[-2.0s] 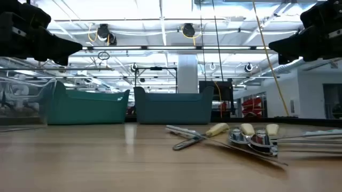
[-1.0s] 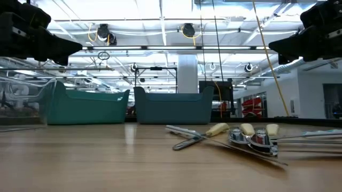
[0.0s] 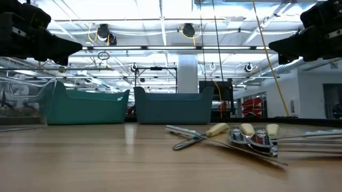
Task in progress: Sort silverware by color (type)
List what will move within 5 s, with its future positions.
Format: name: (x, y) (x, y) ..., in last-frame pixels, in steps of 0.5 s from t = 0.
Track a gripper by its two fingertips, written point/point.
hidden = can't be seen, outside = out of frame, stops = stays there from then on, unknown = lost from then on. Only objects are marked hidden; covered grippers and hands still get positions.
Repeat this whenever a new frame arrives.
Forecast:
robot's left gripper: (82, 47)/(81, 47) (82, 48)/(81, 47) (82, 47)/(81, 47) (82, 47)/(81, 47) (83, 46)/(81, 45) (83, 44)/(81, 43) (83, 44)/(81, 43) (84, 38)/(82, 37) (85, 15)/(84, 14) outside outside
robot's right gripper: (271, 48)/(271, 48) (271, 48)/(271, 48) (271, 48)/(271, 48) (271, 48)/(271, 48) (273, 29)/(273, 29) (271, 10)/(271, 10) outside (268, 24)/(268, 24) (301, 42)/(301, 42) outside outside/(334, 126)

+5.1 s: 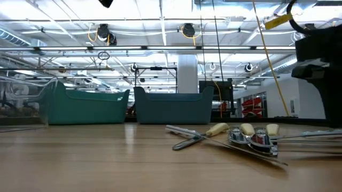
table knife with blue-green patterned handle: (300, 136) (298, 130) (297, 123) (275, 66) (247, 42) (225, 56) (203, 63) (199, 64) (199, 63) (200, 63) (190, 57)
cream-handled spreader: (242, 135) (241, 135) (239, 135) (235, 134) stops
robot's left gripper: outside (129, 3)/(128, 1) (131, 4)/(130, 2) outside outside outside (183, 7)/outside (207, 51)/(213, 51) (208, 72)/(214, 76) (206, 79)/(208, 80) (206, 81)/(206, 82)
robot's right gripper: outside/(333, 131) outside outside (330, 82)/(324, 83) (282, 65)/(279, 65) (262, 75)/(260, 75) (242, 80)/(241, 79) (236, 76)/(235, 75) stops

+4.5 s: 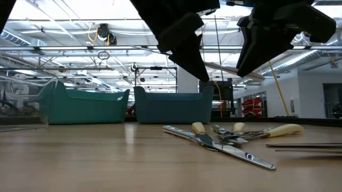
table knife with blue-green patterned handle: (200, 63) (190, 57) (181, 51) (171, 45) (174, 46) (177, 46) (180, 46) (182, 46) (185, 72) (188, 97) hidden
robot's left gripper: (206, 79)/(208, 80) (206, 81)/(206, 82) (203, 68)/(203, 69) (181, 62)/(182, 62) (182, 51)/(183, 51) (184, 57)/(185, 57) (182, 58)/(182, 57) (184, 69)/(184, 69) (179, 77)/(180, 77) (175, 84)/(176, 85) (174, 84)/(175, 84)
robot's right gripper: (237, 77)/(236, 75) (238, 77)/(236, 75) (266, 68)/(261, 64) (290, 61)/(284, 56) (300, 80)/(293, 72) (293, 80)/(288, 72) (279, 70)/(274, 60) (271, 74)/(267, 64) (271, 74)/(266, 64) (270, 74)/(265, 64) (277, 81)/(270, 71)

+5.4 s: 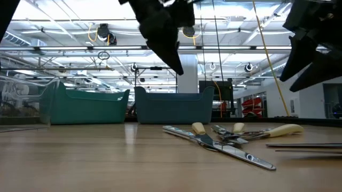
table knife with blue-green patterned handle: (216, 146) (216, 146) (216, 146) (216, 146) (216, 146) (220, 142) (227, 136) (224, 123) (216, 94) (200, 78) (192, 67)
cream-handled spreader: (204, 137) (204, 137) (204, 137) (204, 137) (202, 137) (202, 137) (208, 137) (212, 137) stops
table knife with thin steel blade: (329, 152) (329, 152) (329, 152) (329, 152) (329, 152) (327, 150) (324, 146) (327, 149) (338, 157) stops
robot's left gripper: (182, 74)/(181, 73) (155, 68)/(151, 67) (170, 85)/(156, 89) (178, 98)/(163, 107) (179, 124)/(161, 135) (171, 134)/(164, 137) (170, 136)/(164, 139) (160, 126)/(157, 128) (161, 92)/(158, 94) (157, 79)/(157, 81) (162, 71)/(162, 73)
robot's right gripper: (290, 91)/(281, 82) (333, 111)/(319, 103) outside/(326, 106) (330, 112)/(314, 105) (330, 112)/(314, 105) (328, 112)/(312, 105) (320, 110)/(305, 103) (319, 110)/(304, 102) (314, 108)/(300, 101) (248, 63)/(247, 58) (253, 35)/(246, 31)

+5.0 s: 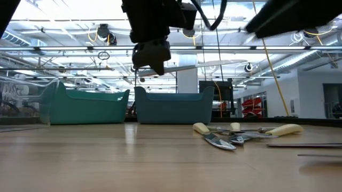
table knife with blue-green patterned handle: (192, 67) (214, 72) (194, 68) (221, 15) (240, 6) (245, 8) (246, 8) (239, 7) hidden hidden hidden
robot's left gripper: (162, 71)/(162, 73) (191, 85)/(191, 87) (192, 60)/(193, 60) outside outside (244, 3)/(247, 0) (246, 3)/outside (221, 20)/(232, 10) (206, 37)/(215, 30) (205, 42)/(213, 36) (206, 40)/(215, 33)
robot's right gripper: (253, 35)/(246, 31) (296, 43)/(282, 43) (281, 53)/(272, 56) (251, 26)/(247, 34) (248, 15)/(240, 28) (239, 20)/(234, 29) (236, 24)/(234, 27) (236, 20)/(235, 22) (207, 33)/(208, 33) (202, 73)/(203, 73) (198, 87)/(200, 86)

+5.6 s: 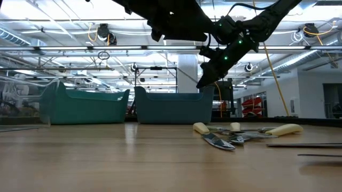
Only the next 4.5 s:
robot's left gripper: (207, 37)/(216, 30) (209, 37)/(217, 28) (209, 37)/(217, 28) (209, 36)/(218, 26) (210, 36)/(218, 26) (211, 33)/(219, 23) (207, 41)/(215, 33) (206, 40)/(215, 30) (206, 35)/(215, 20) (215, 39)/(227, 23)
robot's right gripper: (198, 87)/(199, 86) (197, 84)/(198, 83) (200, 80)/(202, 80) (203, 82)/(204, 81) (203, 83)/(204, 82) (202, 83)/(204, 82) (208, 50)/(209, 51) (276, 30)/(267, 40) outside outside

